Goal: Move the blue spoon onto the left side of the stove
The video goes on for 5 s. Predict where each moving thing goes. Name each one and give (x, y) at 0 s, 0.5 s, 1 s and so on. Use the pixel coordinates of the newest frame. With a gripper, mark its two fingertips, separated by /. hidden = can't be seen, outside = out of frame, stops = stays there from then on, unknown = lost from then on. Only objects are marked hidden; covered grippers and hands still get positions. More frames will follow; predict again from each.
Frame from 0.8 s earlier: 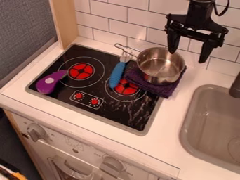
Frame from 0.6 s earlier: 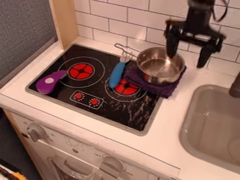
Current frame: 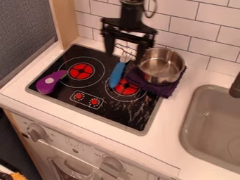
blue-handled fork: (119, 70) (119, 70) (119, 70) (119, 70) (119, 71) (116, 72) (100, 64) (80, 55) (71, 56) (69, 58) (66, 59)
black robot gripper: (109, 55)/(138, 63) (88, 63)/(115, 71) (91, 76)/(117, 84) (97, 77)/(122, 84) (104, 80)/(122, 84) (104, 82)/(119, 85) (88, 75)/(102, 78) (66, 66)/(79, 69) (53, 64)/(66, 68) (51, 65)/(63, 70) (48, 66)/(60, 71)

